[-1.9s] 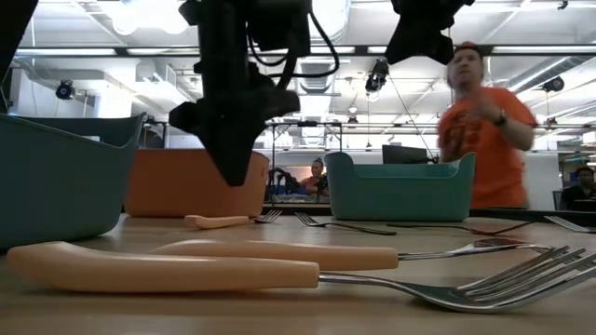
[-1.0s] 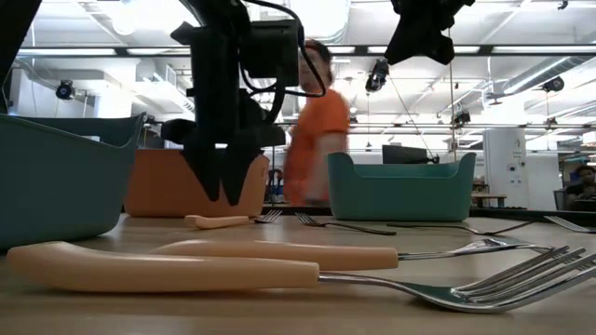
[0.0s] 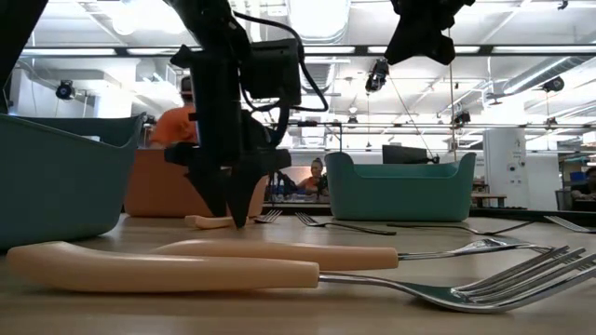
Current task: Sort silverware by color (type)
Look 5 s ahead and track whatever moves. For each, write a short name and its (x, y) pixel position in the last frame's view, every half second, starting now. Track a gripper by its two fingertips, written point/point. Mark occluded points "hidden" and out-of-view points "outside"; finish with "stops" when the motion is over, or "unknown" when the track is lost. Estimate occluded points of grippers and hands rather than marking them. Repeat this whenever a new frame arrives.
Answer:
fork with beige handle: (233, 221) (238, 221) (215, 200) (200, 103) (142, 41) (33, 41) hidden hidden hidden hidden hidden
robot's left gripper: (222, 221)/(238, 225) (228, 226)/(231, 227) (212, 201)/(216, 202) (213, 116)/(217, 114) (116, 33)/(121, 30) outside outside outside outside outside outside

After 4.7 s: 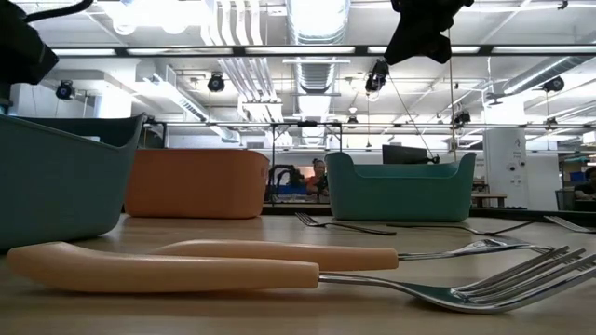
robot's left gripper: outside outside outside outside outside (81, 16)/(82, 13) (141, 63)/(141, 63) (233, 19)/(233, 19) (219, 6)/(219, 6) (209, 14)/(209, 14) outside
robot's right gripper: (387, 60)/(389, 63) (387, 59)/(389, 63) (387, 59)/(389, 63) (387, 59)/(389, 63) (376, 49)/(378, 54) (372, 40)/(374, 45) (357, 11)/(359, 18) (352, 22)/(355, 29) (346, 74)/(350, 80) (373, 144)/(377, 148) (366, 194)/(370, 195)

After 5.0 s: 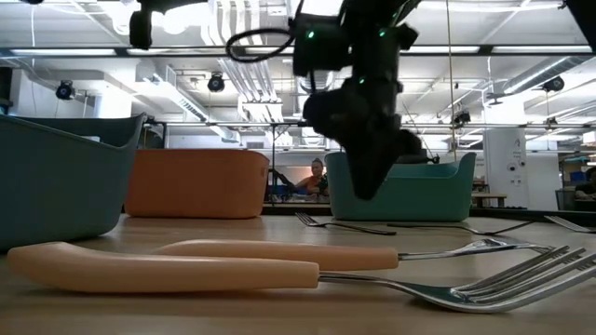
all-metal fork: (345, 225) (345, 225) (346, 225) (349, 224) (324, 92) hidden hidden hidden hidden hidden (244, 26)
robot's right gripper: (366, 194)/(370, 195) (331, 188)/(344, 192) (330, 224)/(344, 225) (344, 239)/(344, 239) (323, 91)/(323, 91) outside outside outside outside outside outside/(302, 1)

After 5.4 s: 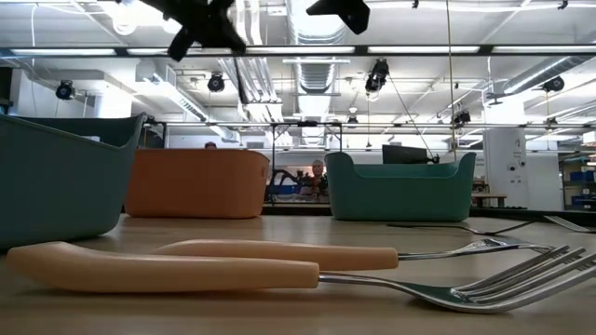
all-metal fork: (237, 62) (204, 139) hidden hidden hidden hidden hidden hidden hidden hidden hidden
robot's left gripper: (244, 48)/(244, 48) (212, 123)/(212, 123) (204, 149)/(204, 149) (225, 112)/(225, 112) (260, 63)/(260, 63) (282, 25)/(282, 25) (283, 17)/(283, 17) (279, 20)/(279, 20) stops
robot's right gripper: outside/(311, 12) (311, 27)/(314, 38) (313, 54)/(319, 63) (310, 71)/(317, 79) (321, 61)/(326, 70) (378, 36)/(381, 47) (419, 46)/(424, 55) (455, 96)/(462, 102) (469, 125)/(475, 131) (453, 181)/(466, 185) (437, 203)/(448, 206)

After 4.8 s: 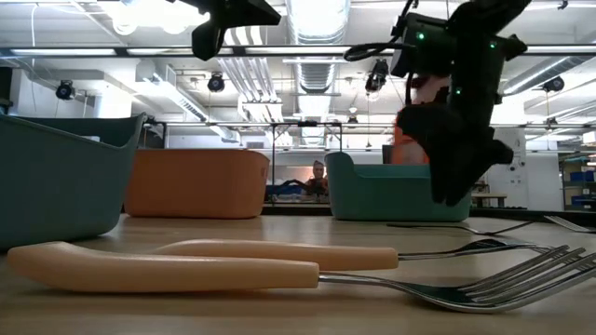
all-metal fork: (461, 228) (460, 228) (460, 228) (448, 200) (393, 63) (362, 4) (356, 1) stops
robot's left gripper: (279, 21)/(279, 21) (278, 23)/(278, 23) (278, 22)/(278, 22) (279, 18)/(279, 18) outside outside outside outside outside stops
robot's right gripper: (441, 200)/(451, 202) (437, 211)/(448, 213) (460, 253)/(464, 251) (439, 213)/(439, 213) (362, 60)/(362, 60) outside outside stops

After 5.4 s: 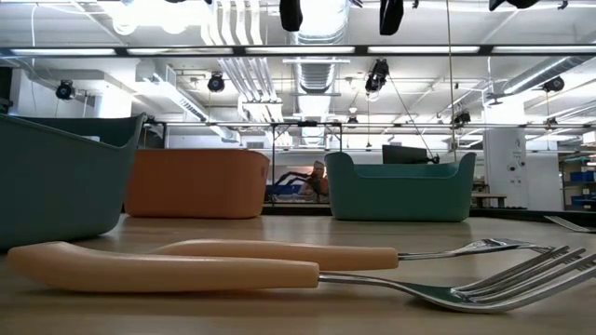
all-metal fork: (354, 1) (313, 15) (239, 85) (206, 129) (207, 137) (208, 145) hidden hidden hidden hidden hidden
robot's left gripper: outside outside (230, 100)/(230, 100) (211, 121)/(211, 121) (213, 136)/(213, 136) (213, 154)/(213, 154) (211, 162)/(211, 161) (213, 167)/(213, 167) (213, 167)/(213, 167) (213, 167)/(212, 167) (229, 137)/(228, 135)
robot's right gripper: outside outside outside/(351, 11) (349, 2)/(351, 15) (350, 5)/(352, 18) stops

